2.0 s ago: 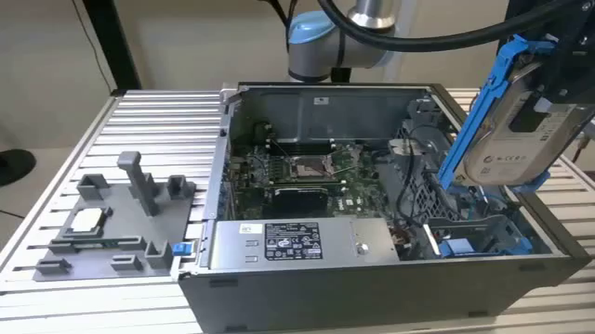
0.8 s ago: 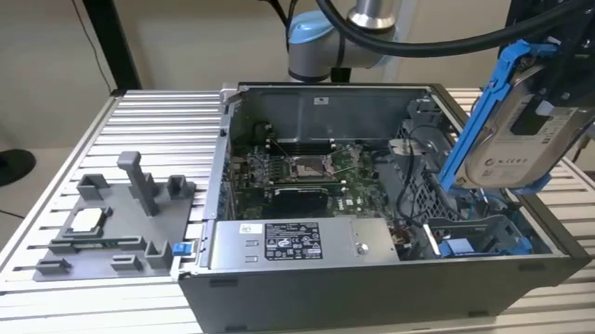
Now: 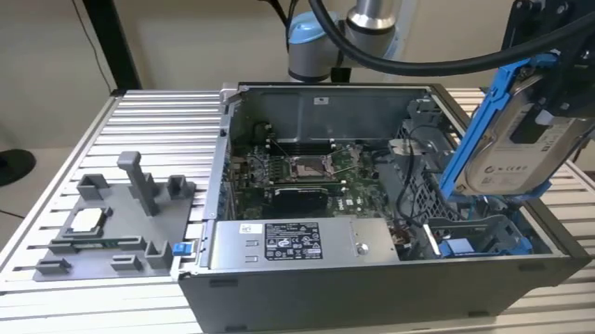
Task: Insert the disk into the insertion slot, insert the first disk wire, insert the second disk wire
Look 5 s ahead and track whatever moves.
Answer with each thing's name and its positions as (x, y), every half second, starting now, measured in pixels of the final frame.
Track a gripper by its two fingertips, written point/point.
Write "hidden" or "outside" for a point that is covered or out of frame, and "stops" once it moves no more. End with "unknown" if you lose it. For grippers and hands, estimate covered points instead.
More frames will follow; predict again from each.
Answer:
hard disk in blue caddy: (524, 135) (523, 143) (521, 151) (520, 160) (519, 165) (518, 169) (518, 173) (517, 174) stops
gripper: (513, 132)/(513, 132) (513, 140)/(513, 140) (513, 149)/(513, 149) (514, 157)/(514, 157) (513, 164)/(513, 164) (514, 168)/(514, 168) stops

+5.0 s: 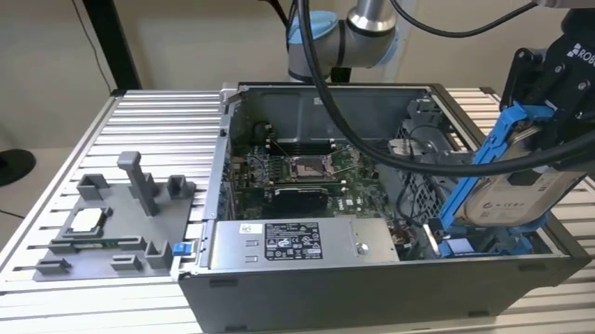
hard disk in blue caddy: (514, 176) (511, 177) (508, 179) (505, 180) (502, 182) (499, 185) (496, 188) (494, 191) (491, 194) (488, 198) (485, 201)
gripper: (512, 172)/(512, 172) (506, 171)/(506, 171) (502, 171)/(502, 171) (501, 173)/(501, 173) (499, 176)/(499, 176) (498, 178)/(498, 178) (496, 181)/(496, 181) (495, 183)/(495, 183) (492, 186)/(492, 186) (488, 191)/(488, 191) (484, 196)/(484, 196)

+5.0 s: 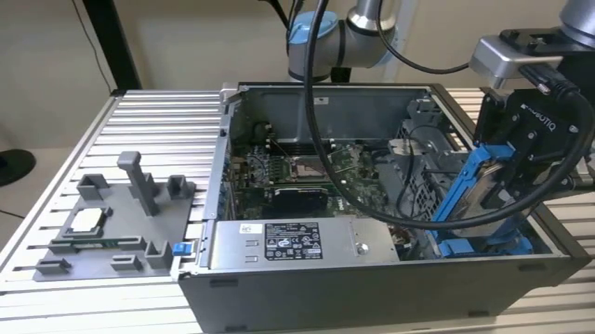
hard disk in blue caddy: (485, 201) (482, 206) (479, 210) (476, 214) (465, 233) (453, 256) stops
gripper: (484, 196)/(484, 196) (481, 201)/(481, 201) (478, 205)/(478, 205) (478, 205)/(478, 205) (466, 171)/(504, 229) (470, 164)/(509, 221) (471, 158)/(511, 215) (467, 152)/(505, 208) (463, 146)/(498, 202) (463, 143)/(495, 199) (467, 159)/(484, 190)

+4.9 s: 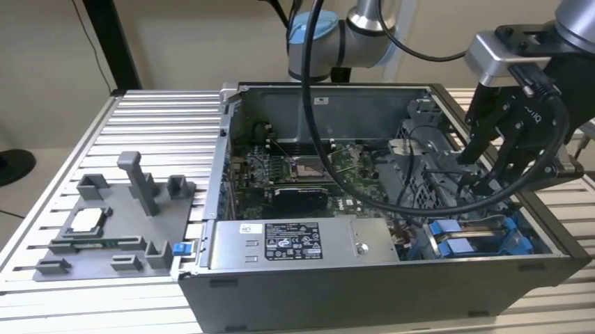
gripper: (463, 144)/(495, 201) (470, 175)/(470, 175) (469, 171)/(469, 171) (471, 174)/(471, 174) (470, 176)/(470, 176) (469, 177)/(469, 177) (469, 177)/(469, 177) (472, 179)/(472, 179) (476, 184)/(476, 184) (481, 190)/(481, 190) (491, 195)/(491, 195)

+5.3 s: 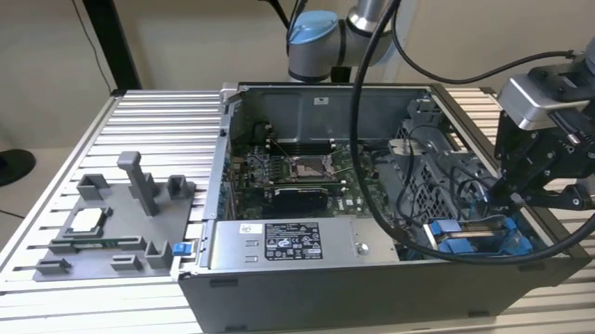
gripper: (498, 197)/(498, 197) (502, 202)/(502, 202) (502, 202)/(502, 202) (502, 204)/(502, 204) (501, 209)/(501, 209) (499, 210)/(499, 210) (499, 210)/(499, 210) (497, 211)/(497, 211) stops

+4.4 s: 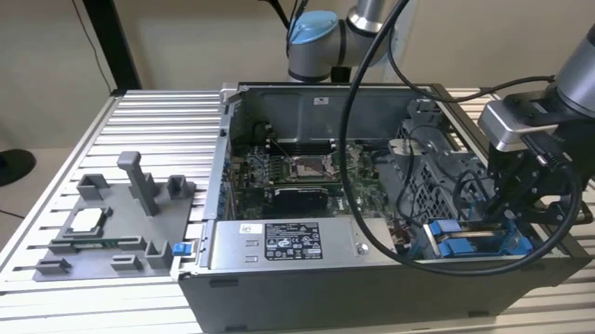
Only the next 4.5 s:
gripper: (495, 214)/(495, 214) (494, 214)/(494, 214) (493, 215)/(493, 215) (493, 215)/(493, 215) (493, 215)/(493, 215) (493, 216)/(493, 216) (493, 216)/(493, 216) (491, 219)/(491, 219) (490, 220)/(490, 220) (477, 189)/(514, 245)

